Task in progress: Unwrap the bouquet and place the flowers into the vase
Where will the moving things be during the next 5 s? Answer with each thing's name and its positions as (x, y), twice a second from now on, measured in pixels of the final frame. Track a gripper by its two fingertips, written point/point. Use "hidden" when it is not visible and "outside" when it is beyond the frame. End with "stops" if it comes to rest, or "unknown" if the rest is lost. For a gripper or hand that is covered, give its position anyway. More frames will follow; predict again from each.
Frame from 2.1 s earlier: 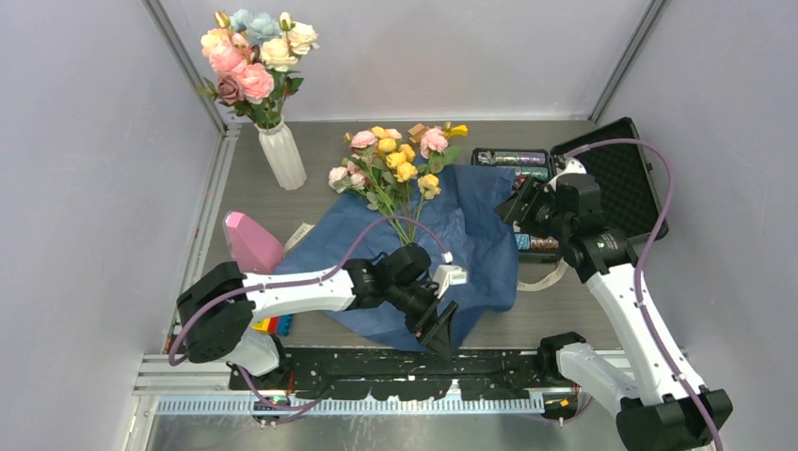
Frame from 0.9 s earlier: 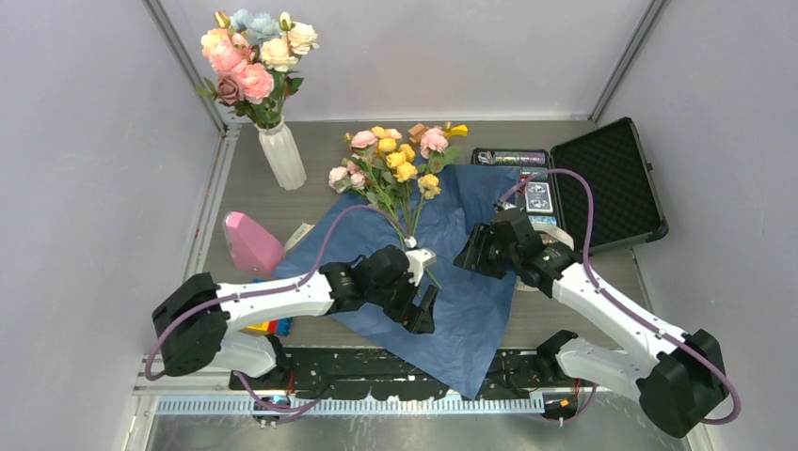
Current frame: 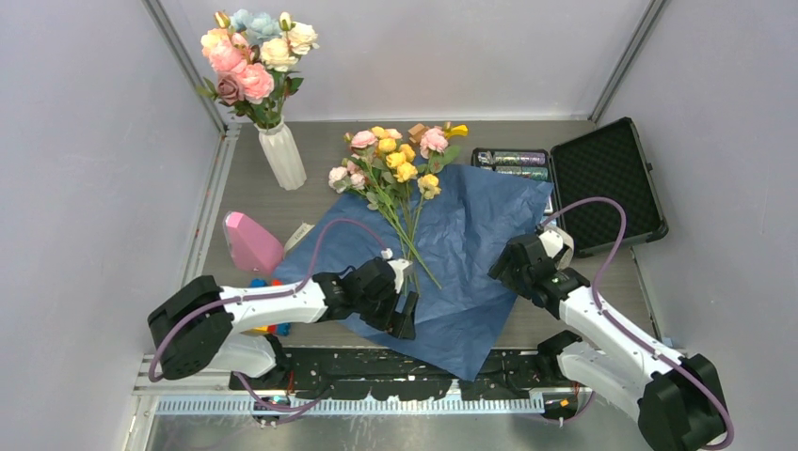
robot's left gripper: (389, 324)/(414, 335) (383, 322)/(409, 333) (389, 321)/(414, 332) (362, 266)/(391, 271) (341, 237)/(370, 236) (338, 231)/(368, 232) (340, 235)/(369, 236) (340, 235)/(369, 236) (339, 234)/(368, 234) (336, 232)/(366, 234) (328, 229)/(359, 232)
robot's right gripper: (492, 270)/(512, 282) (495, 267)/(515, 279) (479, 280)/(496, 291) (466, 274)/(484, 282) (436, 269)/(452, 270) (428, 281)/(439, 280) (427, 282)/(434, 282) (425, 281)/(425, 281) (420, 276)/(420, 276) (417, 280)/(427, 278) (402, 246)/(413, 245)

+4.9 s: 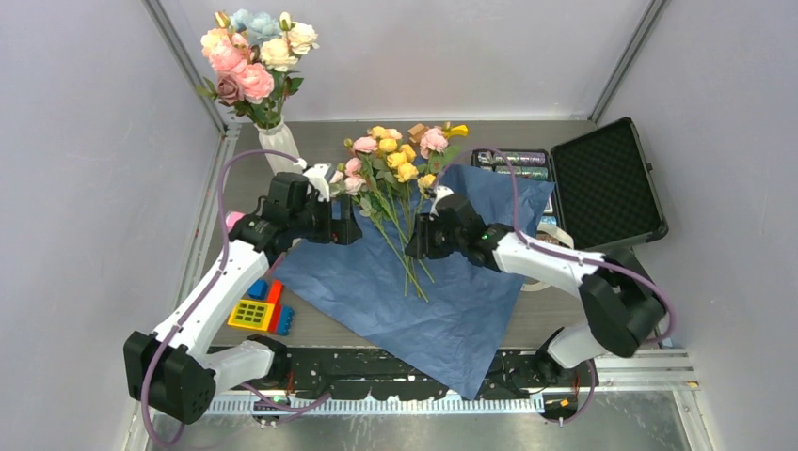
pink rose stem: (379, 191) (379, 191) (379, 191) (379, 190) (376, 187) (375, 170) (377, 149) (362, 164) (357, 167) stops
robot's left gripper: (330, 229)/(360, 232) (324, 225)/(355, 229) (324, 225)/(355, 229) (324, 225)/(355, 229) (324, 225)/(356, 229) (335, 220)/(363, 222) (360, 196)/(380, 191) (362, 192)/(380, 187) (361, 187)/(369, 185) stops
robot's right gripper: (406, 252)/(418, 251) (397, 231)/(408, 229) (393, 230)/(403, 228) (396, 228)/(397, 228) (390, 227)/(390, 227) (387, 209)/(387, 209) (395, 211)/(395, 211) (385, 230)/(385, 230) (383, 235)/(383, 235) stops

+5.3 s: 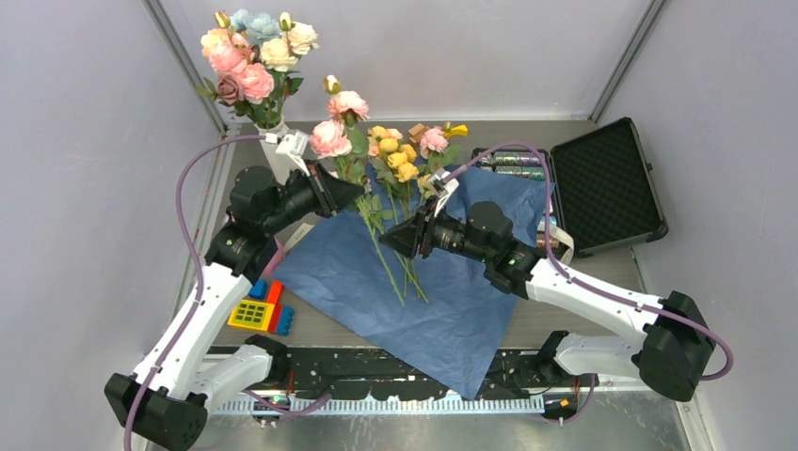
pink rose stem: (357, 171) (346, 137) (322, 91) (300, 50) (294, 42) (293, 46) (293, 51) (292, 59) (288, 67) (284, 76) (283, 82)
robot's left gripper: (361, 186)/(362, 187) (345, 163)/(346, 164) (320, 92)/(322, 93) (305, 48)/(307, 50) (305, 29)/(307, 31) (301, 37)/(304, 39) (296, 49)/(298, 51) (291, 66)/(293, 67) (285, 74)/(287, 75) (280, 83)/(282, 84) (280, 88)/(282, 89)
robot's right gripper: (380, 237)/(387, 231) (402, 223)/(430, 214) (449, 219)/(478, 217) (449, 228)/(477, 225) (448, 235)/(476, 232) stops

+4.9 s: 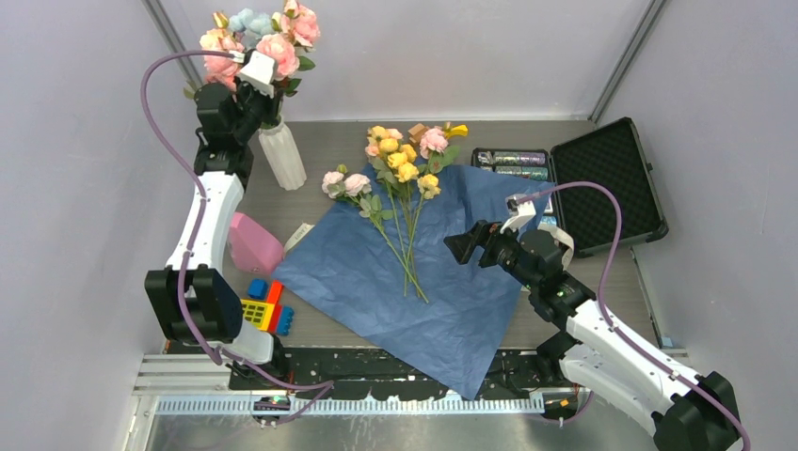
pink rose stem: (283, 80) (283, 86) (285, 93) (287, 101) stops
robot's left gripper: (280, 86)/(282, 87) (280, 92)/(282, 92) (277, 97)/(282, 99) (269, 105)/(288, 111) (264, 125)/(298, 136) (279, 203)/(310, 200) (285, 221)/(317, 218) (284, 222)/(316, 219) (284, 222)/(316, 219) (284, 222)/(316, 219) (311, 236)/(337, 229)
robot's right gripper: (446, 239)/(472, 235) (446, 239)/(471, 236) (445, 239)/(471, 235) (445, 240)/(471, 236) (445, 240)/(470, 237) (439, 248)/(462, 247) (413, 287)/(434, 281) (414, 299)/(428, 294) (415, 302)/(420, 300) (417, 303)/(418, 302) (409, 293)/(409, 293)

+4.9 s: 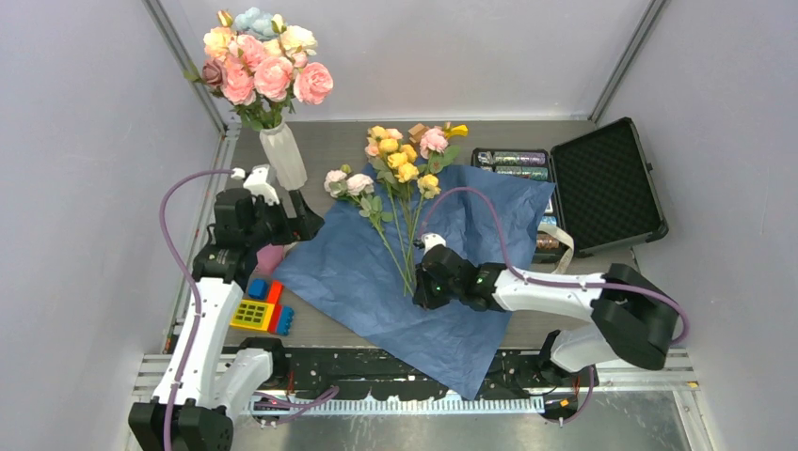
pale blush rose stem: (369, 218) (342, 224) (340, 224) (340, 227) (340, 221) (339, 208) (327, 173) (315, 131) (272, 78) (225, 45) (211, 45)
robot's left gripper: (292, 224)/(323, 220) (345, 260)/(362, 245) (353, 252)/(363, 239) (352, 244)/(359, 236) (354, 232)/(354, 232) (353, 221)/(354, 220) (345, 206)/(346, 206) (330, 186)/(332, 188) (302, 120)/(304, 121) (237, 63)/(240, 63) (229, 51)/(231, 51)
robot's right gripper: (415, 300)/(416, 300) (400, 292)/(400, 292) (397, 291)/(397, 291) (399, 292)/(399, 292) (399, 294)/(399, 294) (399, 294)/(413, 287) (420, 276)/(447, 269) (441, 255)/(470, 254) (451, 233)/(484, 234) (460, 229)/(493, 231) (462, 229)/(495, 231)

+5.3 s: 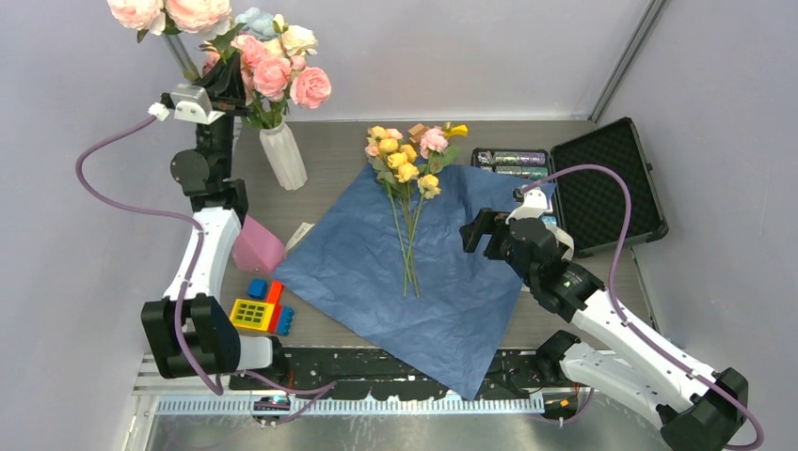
pale blush rose stem: (203, 45) (215, 49) (220, 54) (221, 56) (221, 56) (221, 56) (224, 58) (231, 64) (233, 76) (236, 87) (237, 96)
robot's left gripper: (230, 51)/(232, 51) (236, 54)/(239, 55) (239, 59)/(242, 59) (238, 59)/(240, 59) (238, 59)/(240, 59) (236, 56)/(238, 56) (240, 59)/(242, 59) (245, 72)/(247, 73) (250, 85)/(252, 85) (253, 94)/(255, 94) (253, 98)/(255, 99)

